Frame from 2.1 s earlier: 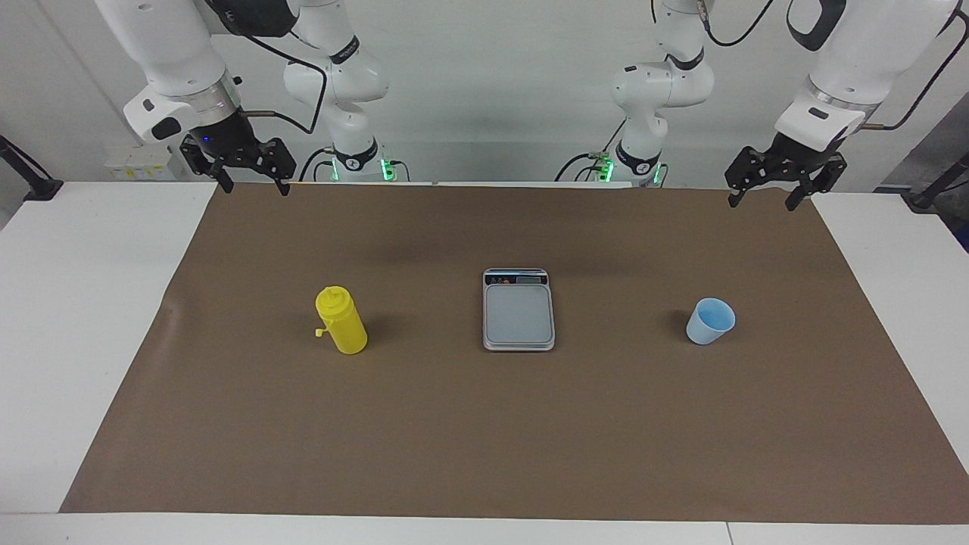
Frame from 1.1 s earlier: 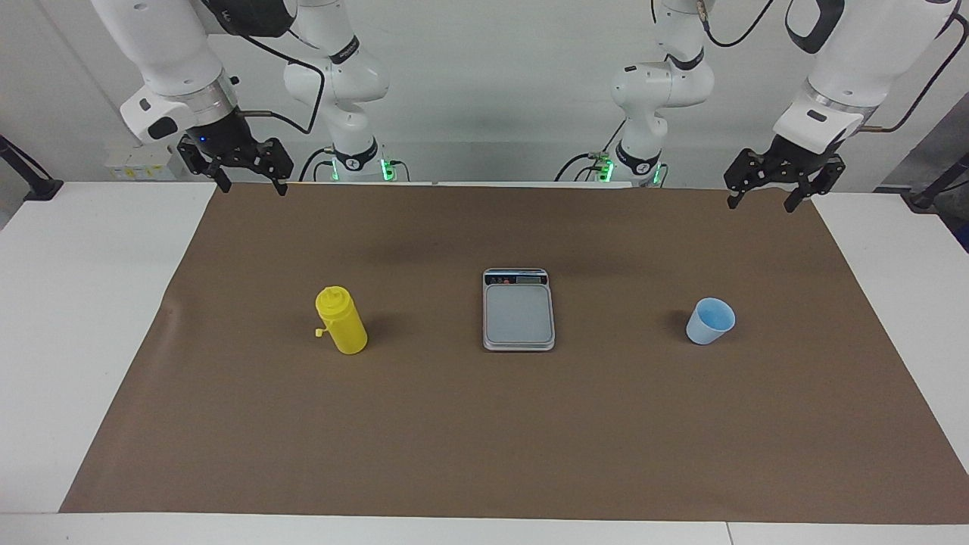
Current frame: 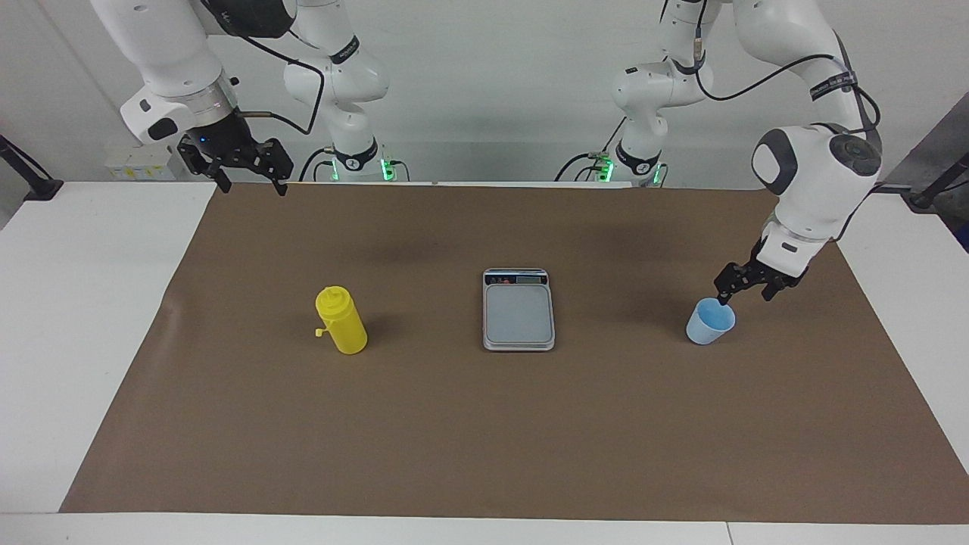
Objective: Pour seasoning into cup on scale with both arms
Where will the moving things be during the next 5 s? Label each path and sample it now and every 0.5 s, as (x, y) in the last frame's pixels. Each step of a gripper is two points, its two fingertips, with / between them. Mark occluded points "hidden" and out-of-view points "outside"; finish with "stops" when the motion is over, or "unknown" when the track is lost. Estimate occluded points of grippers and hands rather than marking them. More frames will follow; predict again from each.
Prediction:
blue plastic cup: (710, 321) (710, 321) (710, 321) (710, 320) (684, 292) (588, 281) (529, 283) (520, 293) stops
robot's left gripper: (725, 302)/(767, 297) (713, 313)/(752, 308) (713, 319)/(739, 316) (724, 318)/(725, 318) (700, 292)/(701, 291) (591, 280)/(593, 279) (543, 283)/(544, 282) (532, 299)/(533, 299) (529, 298)/(530, 298) (530, 302)/(535, 301) (544, 298)/(580, 289)

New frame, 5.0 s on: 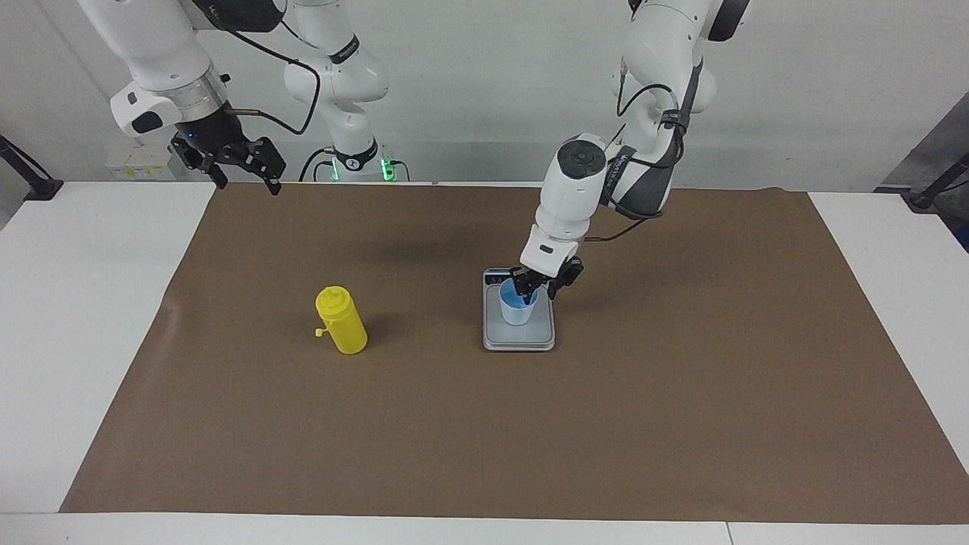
yellow squeeze bottle: (342, 319) (342, 319) (342, 319) (342, 319) (342, 319) (342, 319) (342, 319) (343, 319) (350, 316) (374, 318) (415, 321)
robot's left gripper: (550, 295)/(589, 287) (615, 266)/(661, 259) (680, 230)/(729, 228) (722, 203)/(774, 202) (722, 204)/(774, 204) (726, 202)/(777, 202) (734, 200)/(785, 201) stops
robot's right gripper: (224, 185)/(274, 191) (219, 203)/(268, 213) (213, 278)/(262, 289) (269, 330)/(302, 349) (284, 325)/(307, 352) (305, 323)/(319, 356) (326, 316)/(336, 350) (334, 297)/(346, 331) (349, 300)/(359, 323) (371, 307)/(380, 327) (427, 318)/(438, 332)

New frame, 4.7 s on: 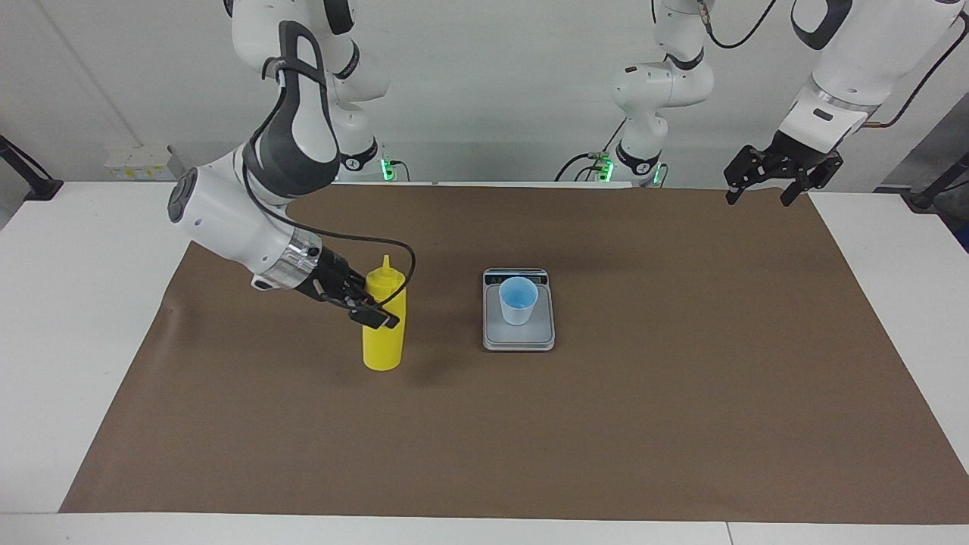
yellow squeeze bottle: (385, 318) (433, 323) (451, 322) (449, 324) (471, 335) (471, 339) (467, 334) (468, 330) (469, 330) (472, 325) (463, 313)
robot's right gripper: (387, 308)/(396, 324) (450, 318)/(459, 333) (453, 314)/(462, 332) (451, 316)/(466, 332) (467, 332)/(485, 345) (473, 337)/(492, 348) (462, 331)/(482, 338) (465, 328)/(485, 335) (469, 328)/(489, 334) (471, 324)/(489, 330) (460, 301)/(468, 310)

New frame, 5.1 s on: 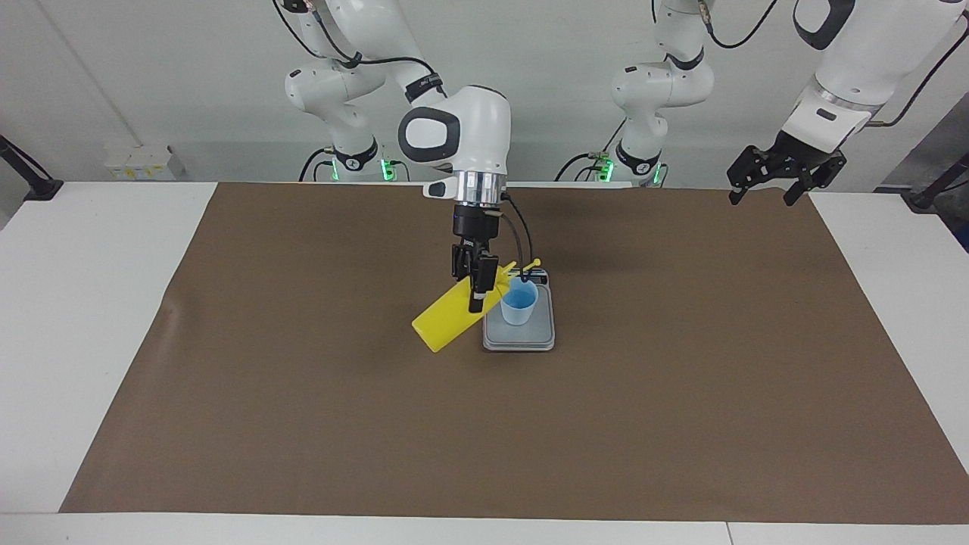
yellow squeeze bottle: (460, 310) (407, 277) (357, 268) (303, 261) (276, 276) (282, 291) (282, 296) (283, 300) stops
robot's right gripper: (458, 296)/(463, 306) (416, 272)/(412, 288) (369, 262)/(360, 282) (309, 250)/(298, 271) (288, 264)/(278, 285) (296, 281)/(288, 302) (292, 286)/(284, 307) (293, 290)/(285, 311) (297, 286)/(286, 315) (282, 280)/(268, 316) (245, 268)/(239, 297)

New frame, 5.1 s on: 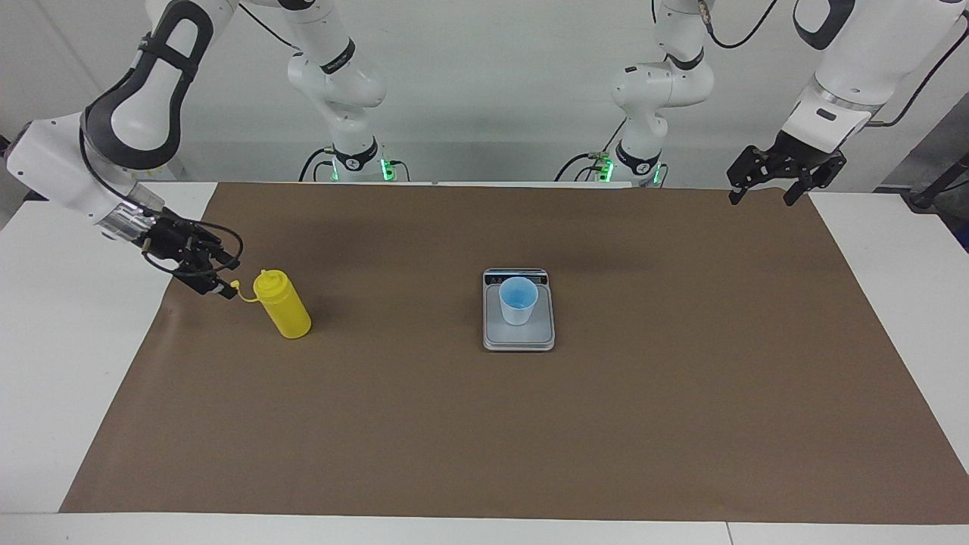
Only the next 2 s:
robot's right gripper: (237, 267)/(234, 294) (229, 259)/(254, 279) (235, 245)/(275, 261) (245, 229)/(291, 240) (249, 211)/(296, 223)

